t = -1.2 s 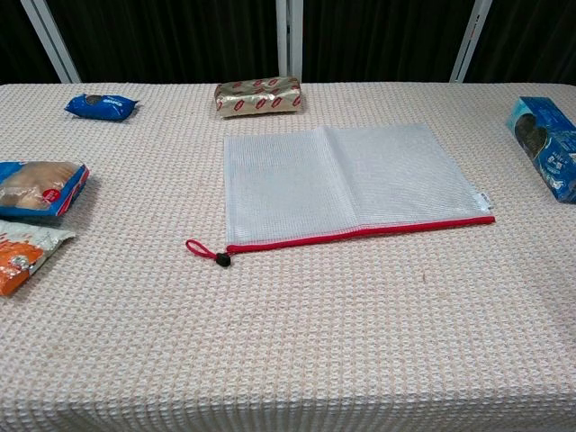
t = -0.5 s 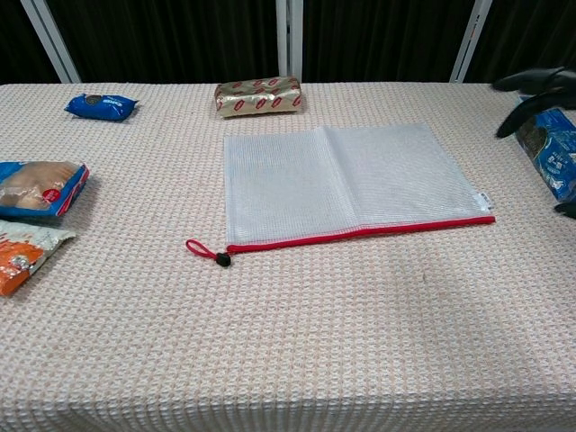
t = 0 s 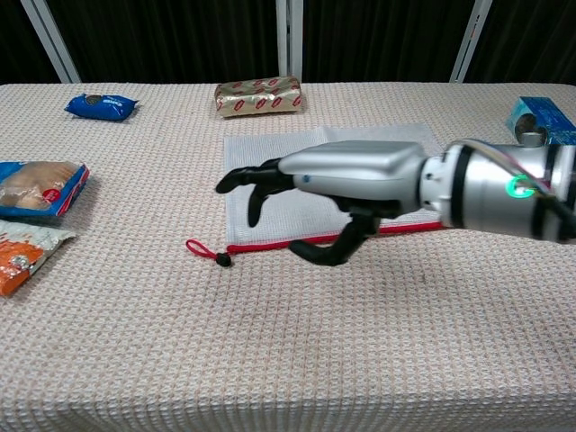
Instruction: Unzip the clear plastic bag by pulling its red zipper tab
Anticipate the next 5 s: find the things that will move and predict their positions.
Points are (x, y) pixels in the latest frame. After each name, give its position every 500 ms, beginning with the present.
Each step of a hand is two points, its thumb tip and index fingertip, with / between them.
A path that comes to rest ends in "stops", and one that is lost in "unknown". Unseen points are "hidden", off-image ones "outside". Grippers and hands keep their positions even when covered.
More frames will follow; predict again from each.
clear mesh bag with red zipper: (347, 185) (347, 185) (347, 185) (347, 185) (347, 185) (347, 185) (347, 185) (345, 179) (355, 170) (363, 166) (368, 166)
left hand: outside outside outside outside outside outside outside (8, 186)/(46, 113) (128, 175)/(166, 100) (218, 168)/(252, 97) (262, 164)/(288, 101)
right hand: (291, 245)/(217, 190) (244, 265)/(183, 219) (255, 301)/(179, 246) (247, 285)/(201, 253) (235, 282)/(214, 271) (230, 274)/(220, 271) (221, 264)/(216, 264) (217, 211)/(211, 210) (221, 148)/(215, 145) (224, 113)/(217, 109) (225, 99)/(217, 94)

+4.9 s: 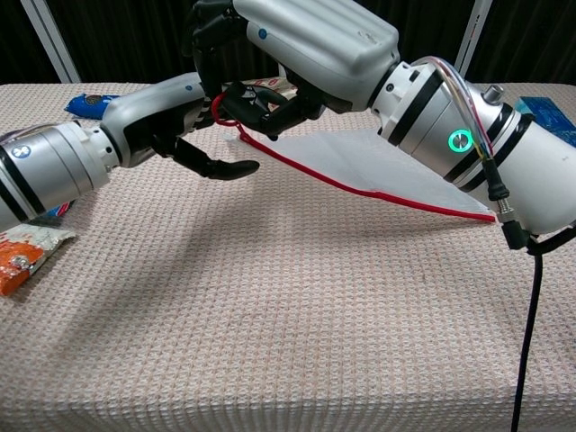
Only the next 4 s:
clear mesh bag with red zipper: (367, 166) (368, 165) (366, 165) (362, 164) (348, 161) (326, 153) (323, 153) (320, 150) (355, 184)
left hand: (258, 166)/(287, 103) (273, 158)/(289, 99) (270, 154)/(286, 104) (263, 154)/(284, 116) (256, 141)/(284, 115) (239, 125)/(272, 105) (212, 133)/(241, 115) (208, 143)/(236, 123) (192, 189)/(220, 131)
right hand: (225, 101)/(216, 95) (227, 93)/(219, 89) (239, 94)/(232, 90) (286, 114)/(279, 110) (308, 139)/(300, 132) (354, 146)/(346, 139) (459, 159)/(451, 153) (555, 175)/(547, 169) (571, 220)/(536, 113)

